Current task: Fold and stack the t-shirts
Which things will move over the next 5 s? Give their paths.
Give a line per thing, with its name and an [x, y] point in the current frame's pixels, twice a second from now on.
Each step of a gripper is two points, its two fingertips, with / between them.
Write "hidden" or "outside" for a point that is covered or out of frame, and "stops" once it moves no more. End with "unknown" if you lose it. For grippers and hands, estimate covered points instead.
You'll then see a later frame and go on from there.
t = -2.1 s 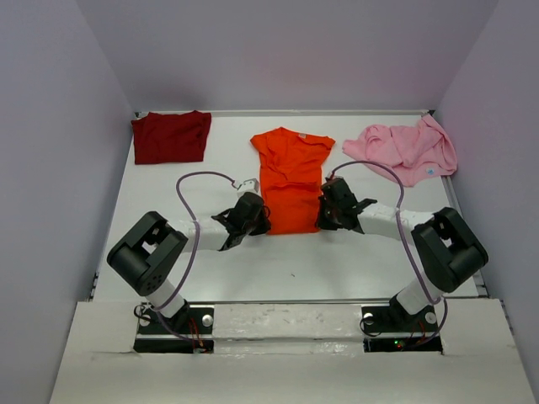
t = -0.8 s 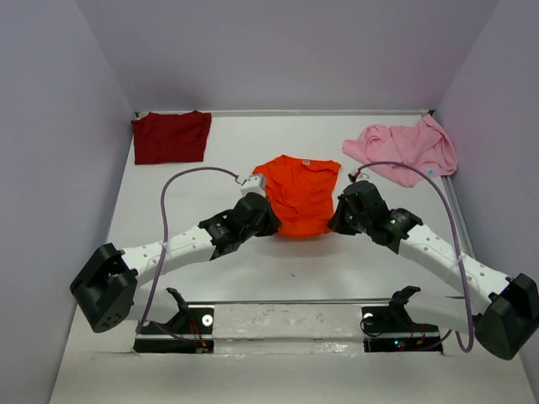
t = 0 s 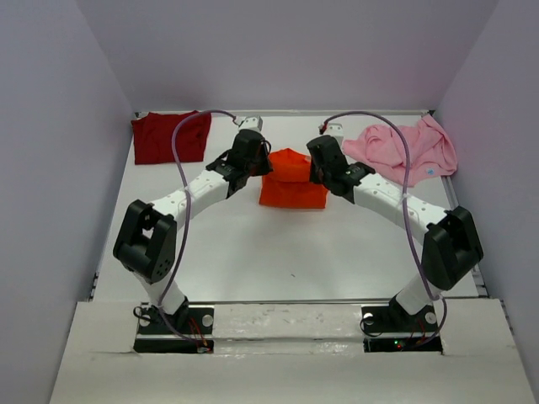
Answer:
orange t-shirt: [293, 179] [296, 174] [296, 174] [296, 174] [296, 174] [296, 174] [296, 173] [303, 168] stops
robot's left gripper: [270, 163]/[270, 163] [272, 149]/[272, 149] [272, 155]/[273, 155] [265, 142]/[271, 141] [236, 135]/[245, 134] [233, 135]/[242, 134] [233, 135]/[242, 134] [233, 135]/[242, 134] [239, 142]/[248, 141] [234, 145]/[256, 141] [234, 145]/[256, 141]
robot's right gripper: [317, 170]/[317, 170] [323, 156]/[323, 156] [321, 162]/[321, 163] [313, 152]/[329, 154] [290, 164]/[305, 164] [283, 174]/[298, 174] [280, 154]/[295, 154] [294, 152]/[309, 151] [300, 153]/[315, 152] [287, 202]/[307, 185] [289, 193]/[306, 176]

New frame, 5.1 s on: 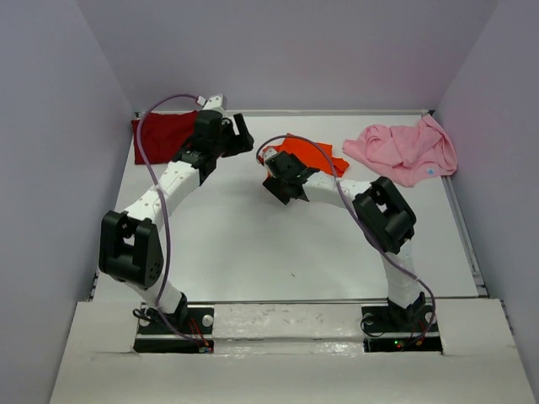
orange t-shirt: [304, 166] [304, 169] [305, 173] [306, 176] [308, 178] [310, 178] [313, 181] [307, 177] [270, 152] [248, 148] [210, 137]
robot's left gripper: [231, 144]/[252, 140] [238, 153]/[257, 145] [250, 195]/[265, 182] [265, 193]/[273, 178] [278, 191]/[287, 175] [282, 187]/[291, 172] [292, 178]/[297, 170] [295, 175]/[295, 175] [249, 145]/[250, 144] [226, 134]/[227, 134] [190, 119]/[191, 119]
robot's right gripper: [289, 192]/[304, 176] [297, 190]/[297, 190] [301, 186]/[301, 186] [305, 197]/[305, 197] [305, 195]/[305, 194] [305, 193]/[305, 193] [305, 192]/[305, 192] [300, 210]/[312, 204] [292, 234]/[311, 227] [287, 239]/[304, 233] [286, 244]/[302, 239]

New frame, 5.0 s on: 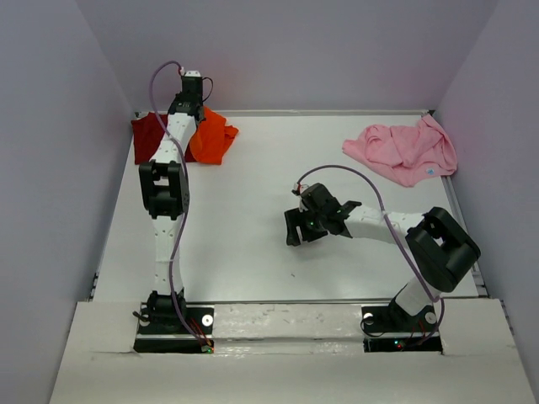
orange t-shirt: [211, 137] [203, 134] [192, 130] [186, 127] [179, 132] [167, 142] stops
robot's left gripper: [191, 119]/[192, 119] [181, 117]/[182, 117] [171, 110]/[171, 110] [167, 110]/[167, 110] [152, 123]/[153, 123] [128, 151]/[149, 144] [123, 117]/[147, 106] [203, 119]/[231, 115] [238, 169]/[265, 174] [233, 168]/[259, 173] [233, 168]/[260, 172]
robot's right gripper: [286, 244]/[302, 239] [282, 244]/[297, 238] [282, 243]/[297, 238] [281, 243]/[296, 237] [280, 243]/[295, 237] [278, 242]/[292, 236] [278, 242]/[292, 236] [280, 243]/[295, 237] [286, 223]/[304, 217] [299, 156]/[318, 156] [341, 145]/[359, 148]

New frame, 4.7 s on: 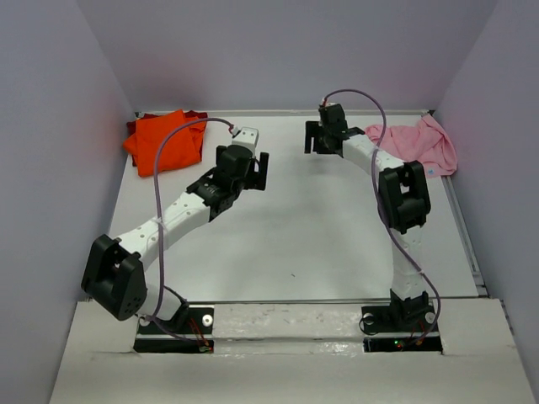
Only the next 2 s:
robot's right gripper: [308, 149]/[326, 150] [345, 141]/[363, 144] [350, 142]/[368, 145] [356, 135]/[374, 139] [311, 191]/[330, 191]

